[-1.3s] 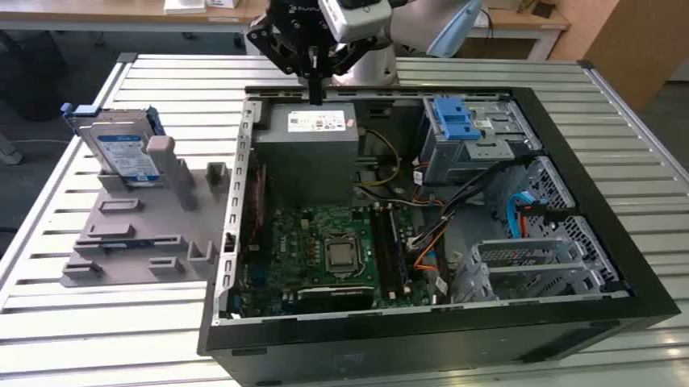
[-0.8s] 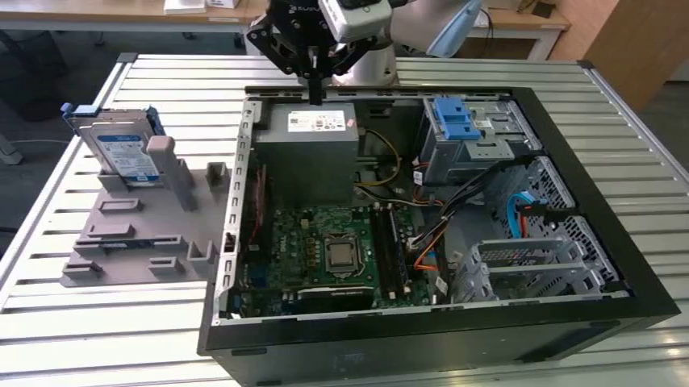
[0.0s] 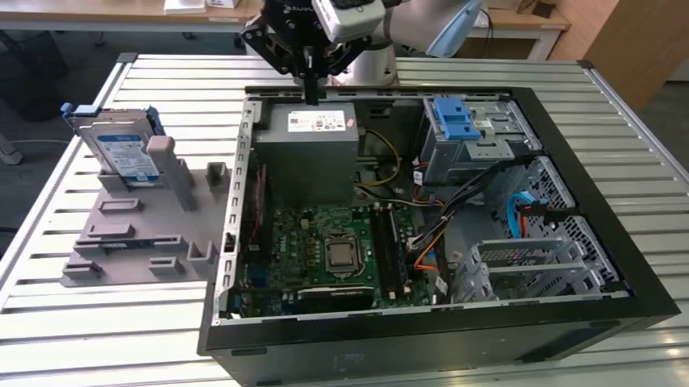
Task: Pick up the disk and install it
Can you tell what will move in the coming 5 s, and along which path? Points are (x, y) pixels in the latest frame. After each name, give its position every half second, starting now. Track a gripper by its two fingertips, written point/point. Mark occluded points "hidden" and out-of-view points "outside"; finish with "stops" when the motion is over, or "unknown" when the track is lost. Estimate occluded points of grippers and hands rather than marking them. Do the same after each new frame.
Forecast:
gripper: (316, 102)/(315, 102) (316, 102)/(315, 102) (313, 102)/(312, 102) (307, 101)/(307, 101) (302, 101)/(302, 101) (301, 101)/(300, 101) (300, 101)/(299, 101) (296, 101)/(295, 101) (291, 101)/(291, 101) (286, 100)/(286, 100) (281, 100)/(281, 100)

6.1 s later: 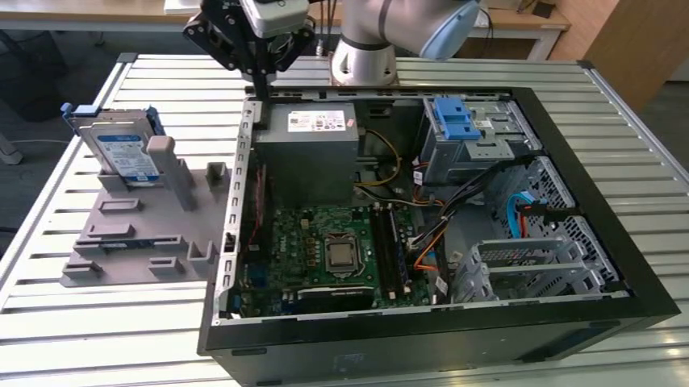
gripper: (269, 98)/(269, 98) (265, 95)/(264, 95) (257, 92)/(257, 92) (251, 92)/(251, 92) (251, 92)/(251, 92) (248, 91)/(248, 91) (242, 91)/(242, 91) (236, 90)/(235, 90) (228, 90)/(228, 90) (219, 88)/(219, 88) (215, 88)/(214, 88)

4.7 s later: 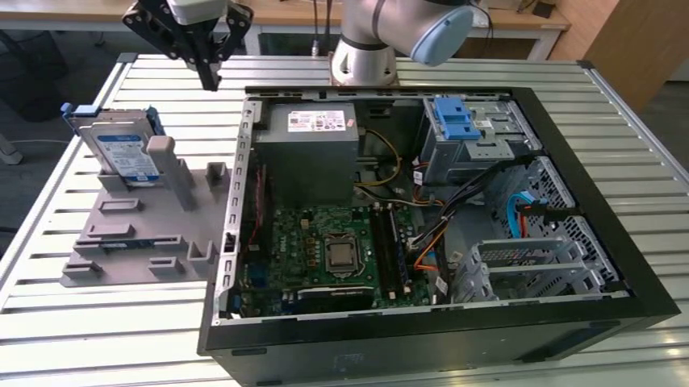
gripper: (216, 88)/(215, 88) (215, 88)/(214, 88) (212, 88)/(212, 88) (207, 88)/(207, 88) (199, 88)/(199, 88) (191, 87)/(190, 87) (180, 86)/(180, 86) (175, 86)/(174, 86) (174, 86)/(174, 86) (171, 86)/(170, 86) (165, 86)/(164, 86)

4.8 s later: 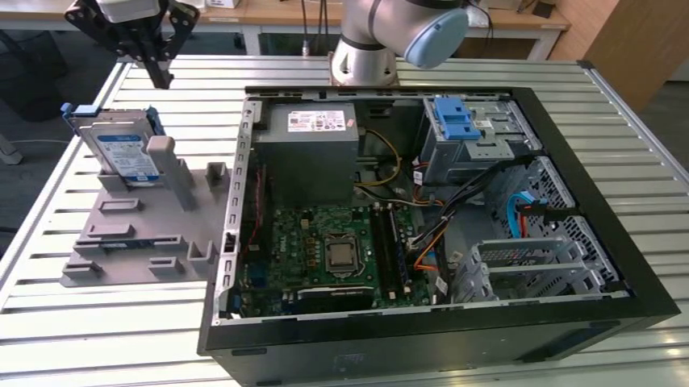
gripper: (167, 86)/(167, 86) (161, 86)/(161, 86) (156, 86)/(156, 86) (154, 86)/(153, 86) (153, 86)/(152, 86) (150, 86)/(150, 86) (146, 86)/(146, 86) (142, 86)/(141, 86) (136, 86)/(135, 86) (132, 86)/(131, 86) (128, 86)/(128, 86)

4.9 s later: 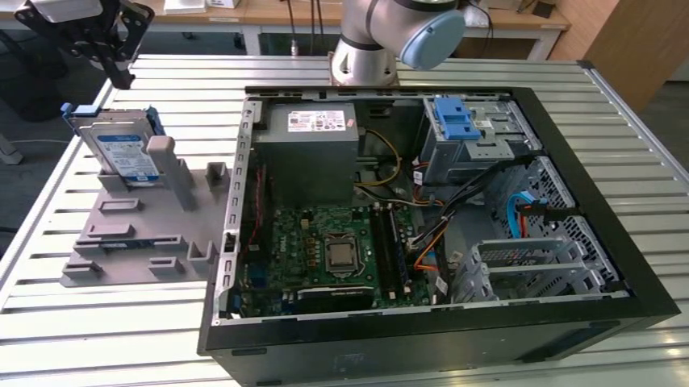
gripper: (129, 86)/(128, 86) (126, 86)/(126, 86) (123, 86)/(123, 86) (120, 87)/(119, 87) (115, 87)/(115, 87) (106, 86)/(106, 86) (95, 87)/(95, 87) (86, 89)/(85, 89) (78, 90)/(77, 90) stops

